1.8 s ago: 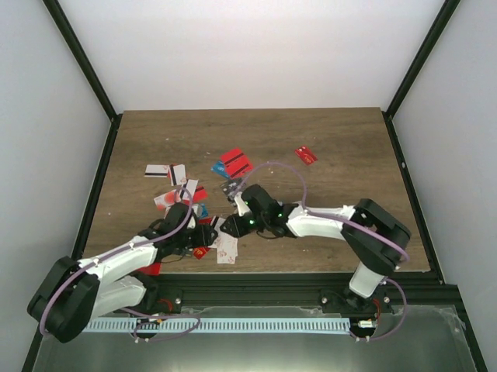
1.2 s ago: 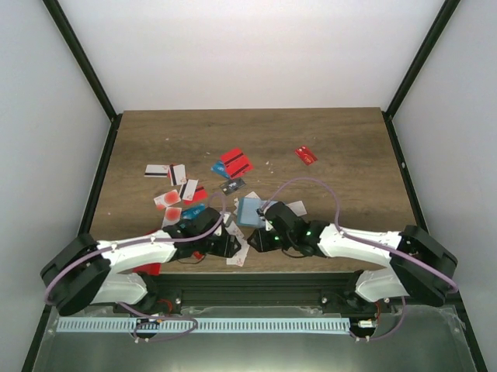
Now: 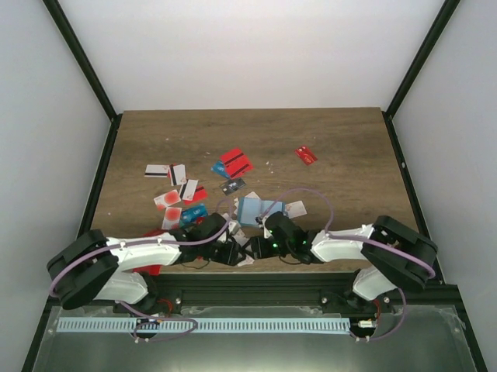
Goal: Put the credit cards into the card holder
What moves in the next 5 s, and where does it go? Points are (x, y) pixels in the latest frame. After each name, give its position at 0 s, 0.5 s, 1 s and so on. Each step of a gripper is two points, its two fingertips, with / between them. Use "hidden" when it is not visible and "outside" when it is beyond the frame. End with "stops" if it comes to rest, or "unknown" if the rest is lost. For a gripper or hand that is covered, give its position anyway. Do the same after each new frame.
white floral card: (244, 254) (256, 254) (261, 255) (261, 257) (264, 260) (269, 267) (269, 267) (272, 268) (275, 266) stops
white floral card: (243, 254) (255, 254) (259, 255) (259, 256) (263, 259) (266, 265) (268, 264) (270, 264) (272, 263) stops
white floral card: (241, 247) (252, 249) (255, 251) (253, 253) (253, 253) stops
robot's left gripper: (236, 255)/(246, 258) (252, 268)/(260, 273) (261, 266)/(270, 271) (249, 246)/(259, 252) (260, 250)/(269, 256) (267, 256)/(276, 261) (260, 261)/(269, 266) (265, 269)/(273, 274) (267, 268)/(274, 273) (259, 257)/(268, 261) (256, 254)/(266, 258)
robot's right gripper: (242, 250)/(253, 248) (256, 265)/(265, 265) (270, 269)/(280, 269) (274, 275)/(285, 278) (278, 276)/(290, 282) (273, 273)/(283, 281) (271, 274)/(279, 280) (271, 275)/(276, 279) (274, 276)/(274, 276) (281, 274)/(281, 274) (282, 271)/(283, 271)

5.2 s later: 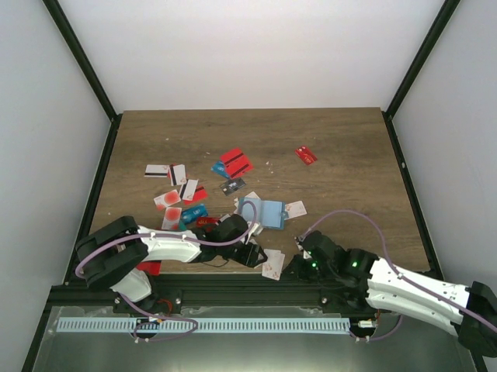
white floral card: (274, 265) (274, 265) (275, 266) (277, 267) (278, 264) (274, 248) (268, 231) (263, 227) (261, 220) (273, 205) (274, 206)
robot's left gripper: (257, 255)/(267, 259) (267, 251)/(275, 255) (270, 260)/(278, 265) (273, 260)/(281, 265) (271, 255)/(280, 260) (258, 238)/(268, 243) (251, 229)/(259, 236) (258, 235)/(258, 235) (256, 228)/(256, 228) (249, 217)/(254, 220) (237, 203)/(243, 204)
robot's right gripper: (283, 273)/(285, 274) (279, 280)/(285, 282) (275, 278)/(281, 280) (279, 279)/(279, 279) (279, 276)/(279, 276) (279, 267)/(279, 267) (269, 245)/(269, 245) (264, 243)/(267, 241) (262, 224)/(264, 222) (270, 211)/(270, 211) (277, 210)/(277, 210)

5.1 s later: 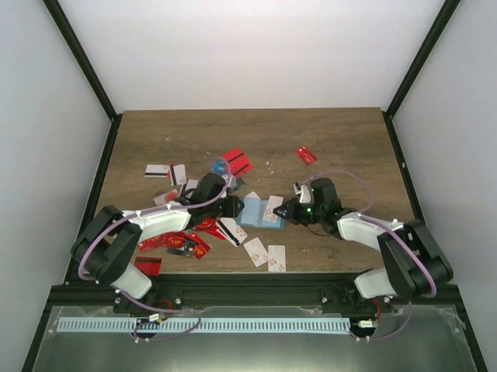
white floral card: (273, 208) (268, 208) (267, 209) (265, 210) (264, 211) (263, 212) (262, 212) (258, 210) (252, 207) stops
robot's right gripper: (274, 211)/(274, 211) (270, 210)/(270, 210) (269, 211)/(269, 211) (266, 211)/(266, 212) (266, 214)/(266, 214) (265, 213)/(265, 213) (263, 214)/(263, 214) (260, 211)/(260, 211) (253, 209)/(253, 209) (253, 205)/(256, 206) (256, 200)/(265, 201)

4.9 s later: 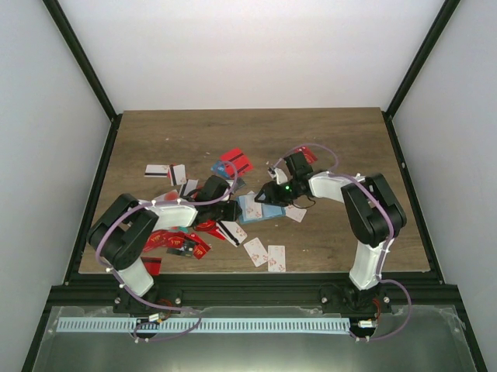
robot's left gripper: (237, 211)/(241, 211) (230, 210)/(235, 211) (232, 207)/(236, 208) (233, 207)/(237, 208) (233, 207)/(237, 207) (233, 207)/(237, 207) (234, 207)/(238, 208) (232, 208)/(237, 208) (248, 216)/(254, 218) (266, 239)/(272, 242) (270, 247)/(276, 251)
robot's right gripper: (255, 200)/(264, 202) (262, 201)/(263, 201) (261, 201)/(261, 201) (255, 201)/(255, 201) (253, 198)/(255, 198) (254, 202)/(262, 201) (248, 203)/(255, 203) (248, 202)/(257, 201) (266, 222)/(282, 224) (281, 254)/(295, 261) (280, 268)/(294, 277)

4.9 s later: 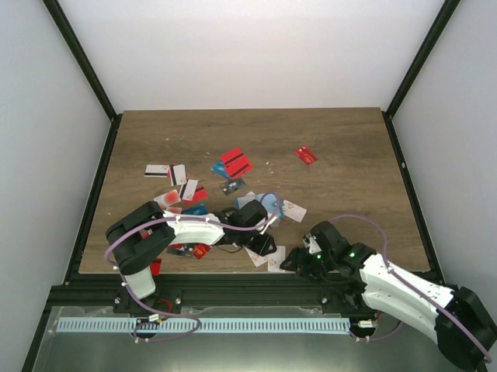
white floral card: (276, 259) (276, 259) (277, 260) (277, 257) (276, 241) (267, 227) (261, 227) (258, 222) (253, 213) stops
robot's left gripper: (270, 246)/(275, 250) (271, 250)/(277, 253) (268, 255)/(274, 258) (271, 260)/(276, 263) (267, 244)/(272, 247) (246, 216)/(252, 219) (251, 223)/(254, 226) (255, 224)/(255, 224) (248, 206)/(248, 206) (247, 209)/(247, 209) (250, 211)/(250, 211)
robot's right gripper: (281, 267)/(295, 275) (277, 270)/(288, 278) (273, 270)/(281, 277) (275, 271)/(278, 273) (276, 260)/(276, 260) (266, 237)/(266, 237) (261, 242)/(261, 242) (260, 241)/(261, 239) (269, 207)/(276, 207) (268, 192)/(276, 192) (269, 199)/(275, 200)

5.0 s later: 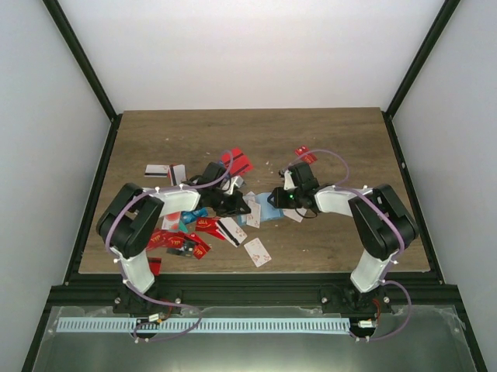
white floral card: (253, 215) (255, 211) (257, 209) (258, 206) (260, 205) (261, 205) (263, 205) (264, 206) (265, 206) stops
robot's left gripper: (250, 211)/(250, 211) (252, 207)/(252, 207) (253, 206)/(253, 206) (255, 202)/(255, 202) (256, 200)/(256, 200) (256, 201)/(256, 201) (257, 201)/(257, 201) (259, 203)/(259, 203) (259, 203)/(259, 203) (263, 204)/(263, 204) (264, 206)/(264, 206)
robot's right gripper: (269, 199)/(274, 200) (269, 200)/(274, 200) (273, 199)/(278, 200) (273, 202)/(277, 202) (274, 202)/(279, 202) (278, 203)/(283, 203) (272, 212)/(276, 213) (276, 201)/(283, 201) (273, 203)/(281, 203) stops

